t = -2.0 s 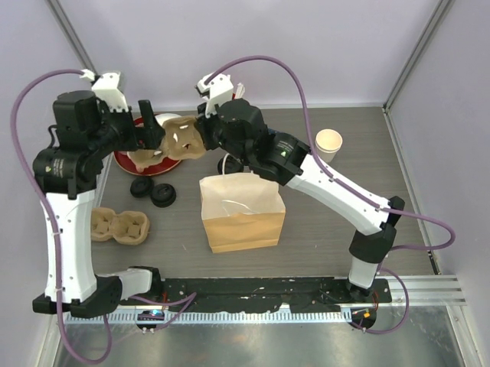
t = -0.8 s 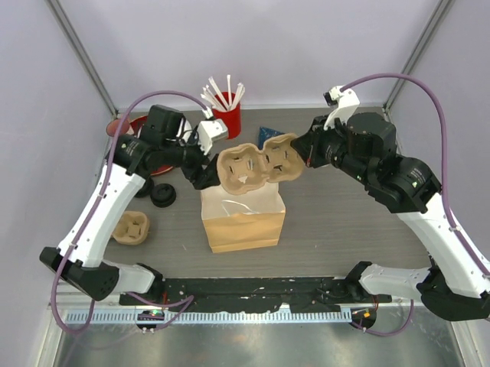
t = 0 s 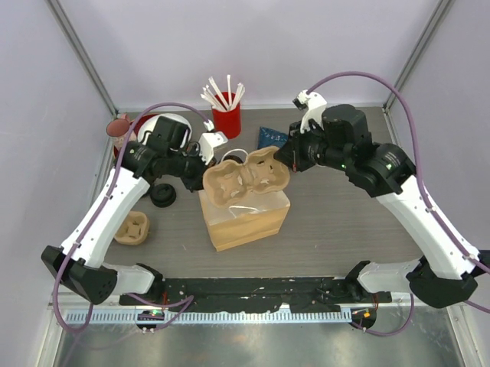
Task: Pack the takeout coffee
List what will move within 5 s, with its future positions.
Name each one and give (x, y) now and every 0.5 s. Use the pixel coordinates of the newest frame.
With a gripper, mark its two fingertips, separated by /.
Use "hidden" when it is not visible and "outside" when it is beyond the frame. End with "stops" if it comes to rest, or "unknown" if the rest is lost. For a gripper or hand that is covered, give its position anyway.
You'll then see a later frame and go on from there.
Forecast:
brown pulp cup carrier: (247, 177) (243, 193) (242, 189) (241, 186) (241, 189) (239, 197) (239, 205) (240, 210) (240, 213) (239, 217) (237, 217)
robot's left gripper: (214, 186)/(214, 186) (214, 185)/(214, 185) (215, 186)/(215, 186) (214, 185)/(215, 185) (215, 185)/(215, 185) (212, 181)/(212, 181) (211, 178)/(211, 178) (209, 172)/(209, 172) (211, 177)/(225, 182) (231, 184)/(231, 184) (224, 173)/(224, 173)
robot's right gripper: (277, 155)/(277, 155) (270, 171)/(270, 171) (272, 172)/(272, 172) (268, 169)/(268, 169) (265, 158)/(265, 158) (265, 180)/(266, 180) (260, 189)/(260, 189) (262, 194)/(262, 193) (263, 197)/(263, 197) (262, 198)/(262, 198) (258, 199)/(258, 199)

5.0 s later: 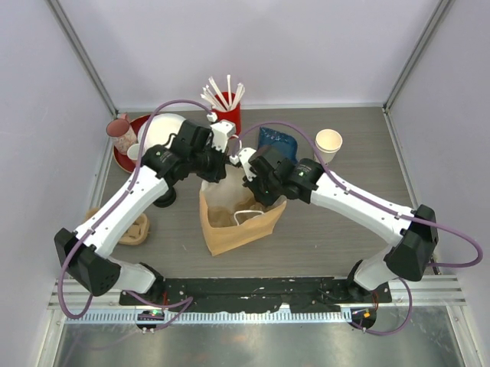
brown pulp cup carrier: (237, 217) (237, 218) (238, 216) (237, 217) hidden (234, 226) (234, 226) (234, 226) (233, 228) hidden hidden
brown paper bag: (240, 210) (240, 210) (240, 208) (238, 209) (236, 210) (234, 211) (233, 211) (233, 212) (230, 212) (219, 214) (205, 212)
robot's left gripper: (224, 174)/(224, 174) (225, 171)/(225, 171) (227, 176)/(228, 176) (227, 176)/(228, 176) (221, 179)/(222, 179) (221, 181)/(222, 181) (221, 183)/(222, 183) (222, 182)/(222, 183) (219, 183)/(219, 184) (206, 183)/(206, 183) (191, 182)/(191, 182)
robot's right gripper: (258, 199)/(258, 199) (257, 200)/(257, 200) (257, 195)/(257, 195) (250, 196)/(260, 189) (246, 185)/(267, 172) (241, 175)/(263, 160) (234, 179)/(252, 162) (234, 172)/(254, 156) (263, 119)/(287, 111) (289, 122)/(302, 121) (284, 147)/(293, 146)

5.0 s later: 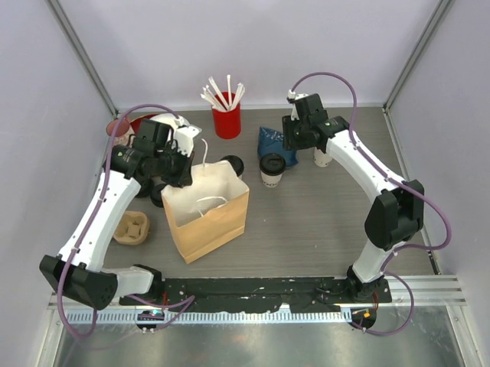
brown pulp cup carrier: hidden hidden hidden (207, 228) hidden hidden (230, 229) (231, 229) (231, 229) hidden hidden
brown paper bag: (205, 212) (205, 212) (205, 212) (210, 212) (220, 213) (229, 214) stops
black-lidded coffee cup: (272, 170) (272, 170) (272, 170) (266, 170) (254, 170) (240, 175) (242, 199) (247, 216) (248, 216) (246, 217) (245, 218)
robot's left gripper: (191, 182)/(191, 182) (191, 182)/(191, 182) (192, 182)/(192, 182) (197, 183)/(198, 183) (211, 181)/(211, 181) (218, 183)/(218, 183) (219, 184)/(219, 184) (220, 185)/(220, 185) (219, 185)/(219, 186) stops
robot's right gripper: (284, 147)/(293, 145) (280, 158)/(287, 157) (281, 161)/(285, 161) (285, 156)/(285, 156) (277, 128)/(277, 128) (248, 161)/(248, 161) (245, 189)/(245, 189) (249, 203)/(249, 203) (248, 204)/(248, 204) (246, 205)/(246, 205) (245, 208)/(245, 208)

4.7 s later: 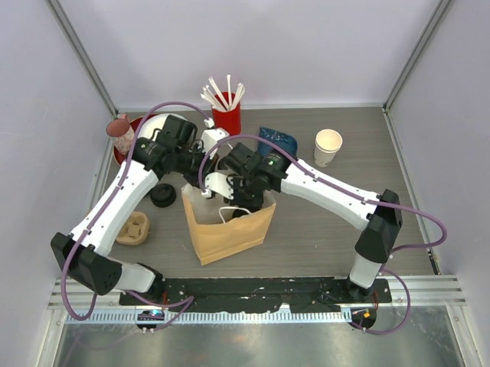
brown pulp cup carrier: hidden hidden hidden hidden hidden (227, 228) (225, 228) (223, 229) (221, 226) (217, 217) (213, 217)
brown paper bag: (228, 217) (228, 217) (228, 217) (227, 216) (226, 216) (224, 215) (224, 215) (222, 215) (219, 214) (213, 211) (213, 211)
black-lidded coffee cup: (245, 218) (244, 219) (244, 219) (238, 220) (231, 220) (225, 221) (224, 221) (223, 222) (220, 220) (216, 216) (214, 215)
robot's right gripper: (245, 208)/(245, 208) (246, 208)/(246, 208) (246, 208)/(246, 208) (247, 209)/(248, 200) (250, 213)/(253, 194) (237, 195)/(244, 172) (235, 185)/(245, 161) (235, 171)/(248, 149) (234, 184)/(243, 171) (232, 215)/(238, 204) (243, 229)/(248, 219)

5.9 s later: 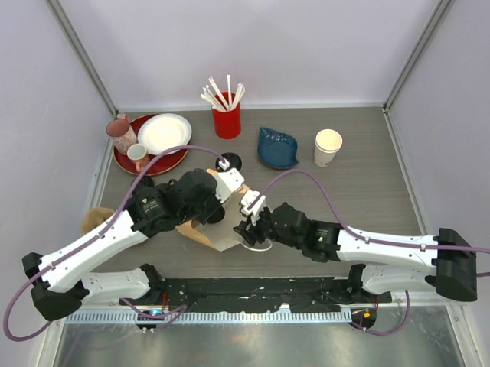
brown pulp cup carrier: (207, 216) (207, 218) (205, 217) (207, 215) (214, 216) (226, 218) hidden hidden (220, 212) (229, 217) (238, 222)
brown paper bag: (214, 212) (219, 215) (217, 213) (216, 210) (221, 211) (230, 214) (234, 215) (240, 213) (225, 208) (232, 212) (239, 216)
black-lidded coffee cup: (212, 213) (211, 216) (208, 215) (206, 212) (217, 207) (228, 207) (227, 213) (231, 211) (225, 205) (224, 213) (223, 221)
robot's left gripper: (213, 203)/(213, 203) (213, 198)/(213, 198) (209, 196)/(210, 196) (209, 196)/(209, 196) (214, 195)/(214, 195) (213, 194)/(213, 194) (214, 187)/(214, 187) (215, 182)/(215, 183) (215, 185)/(215, 185) (215, 186)/(216, 186) (226, 186)/(226, 186)
robot's right gripper: (234, 228)/(242, 215) (215, 225)/(226, 209) (218, 219)/(230, 204) (218, 212)/(223, 205) (226, 206)/(231, 199) (237, 208)/(243, 203) (235, 216)/(239, 210) (238, 211)/(243, 206) (233, 202)/(239, 197) (221, 214)/(225, 209) (225, 216)/(230, 212)

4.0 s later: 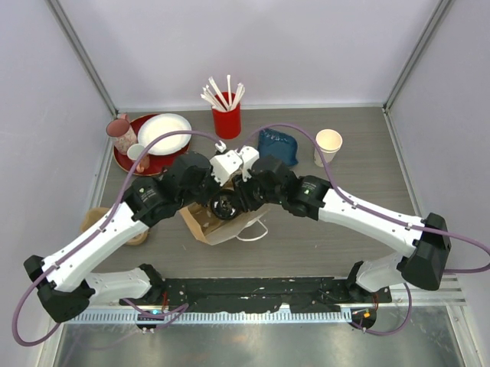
brown pulp cup carrier: (220, 212) (229, 217) (238, 222) hidden hidden hidden hidden hidden (237, 229) (242, 228) (249, 226)
brown paper bag: (225, 208) (232, 212) (240, 216) (239, 219) (236, 221) (235, 221) (234, 222) (232, 222) (234, 221) (240, 219) (247, 217)
black-lidded coffee cup: (225, 205) (224, 213) (223, 221) (220, 226) (217, 231) (216, 229) (218, 230) (217, 232) (220, 233) (227, 233) (235, 232)
robot's left gripper: (215, 185)/(215, 185) (215, 186)/(216, 186) (226, 186)/(226, 187) (229, 189)/(235, 193) (206, 185)/(217, 196) (210, 194)/(210, 194) (211, 195)/(211, 195) (209, 196)/(209, 196) (213, 193)/(213, 193) (219, 198)/(220, 198) (226, 198)/(226, 198)
robot's right gripper: (233, 202)/(239, 197) (221, 214)/(225, 209) (226, 216)/(231, 212) (233, 224)/(238, 221) (224, 227)/(229, 224) (225, 224)/(230, 221) (229, 227)/(234, 224) (226, 227)/(231, 224) (226, 227)/(244, 216) (232, 220)/(251, 206) (236, 211)/(255, 196)

